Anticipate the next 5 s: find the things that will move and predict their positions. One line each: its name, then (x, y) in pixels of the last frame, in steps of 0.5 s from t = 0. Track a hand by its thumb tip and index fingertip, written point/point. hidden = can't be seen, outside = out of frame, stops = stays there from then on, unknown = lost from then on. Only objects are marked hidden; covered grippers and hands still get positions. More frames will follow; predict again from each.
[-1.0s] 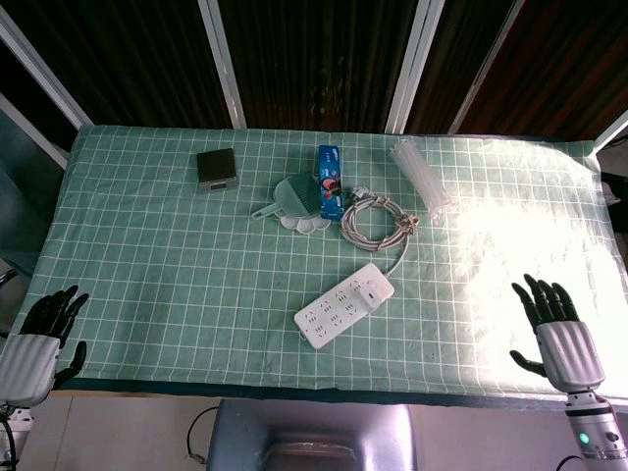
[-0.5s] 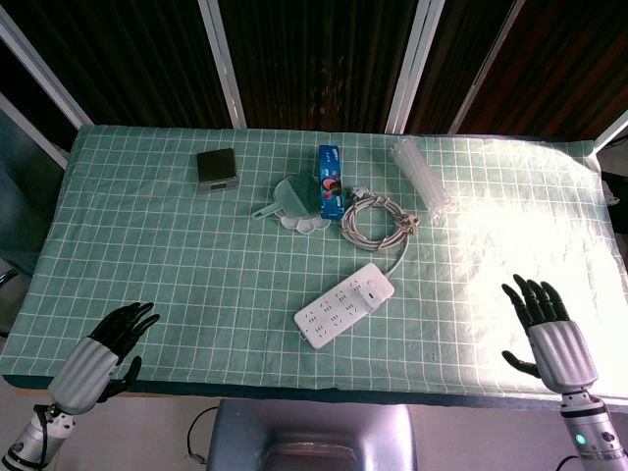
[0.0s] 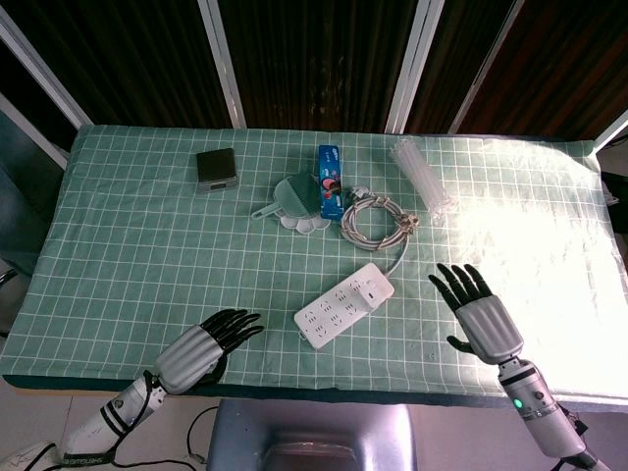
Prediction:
left robot hand: (224, 355)/(264, 328) (278, 351)/(315, 324) (301, 342)/(332, 314) (306, 352)/(338, 324) (309, 357)/(341, 329) (307, 357)/(338, 329) (304, 358)/(336, 330) (302, 358)/(335, 330) (302, 357)/(335, 327) stops
right robot hand: (448, 339)/(429, 276) (412, 324)/(385, 266) (397, 322)/(363, 269) (387, 326)/(351, 275) (377, 325)/(341, 277) (370, 320)/(341, 283) (371, 317)/(344, 284) (371, 315)/(346, 286) (370, 313)/(346, 287) stops

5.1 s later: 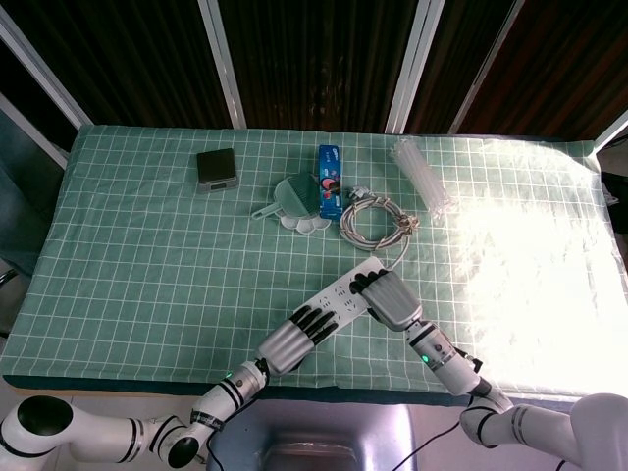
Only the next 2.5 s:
white charger plug: (367, 292) (370, 294) (374, 293) (388, 293) hidden (433, 321)
left robot hand: (305, 355)/(338, 325) (309, 360)/(341, 332) (310, 364)/(341, 338) (306, 357)/(338, 331) (291, 341)/(323, 312) (276, 333)/(304, 300)
right robot hand: (368, 309)/(351, 287) (371, 311)/(355, 287) (369, 307)/(358, 285) (393, 310)/(382, 288) (434, 320)/(417, 301) (441, 331)/(421, 299)

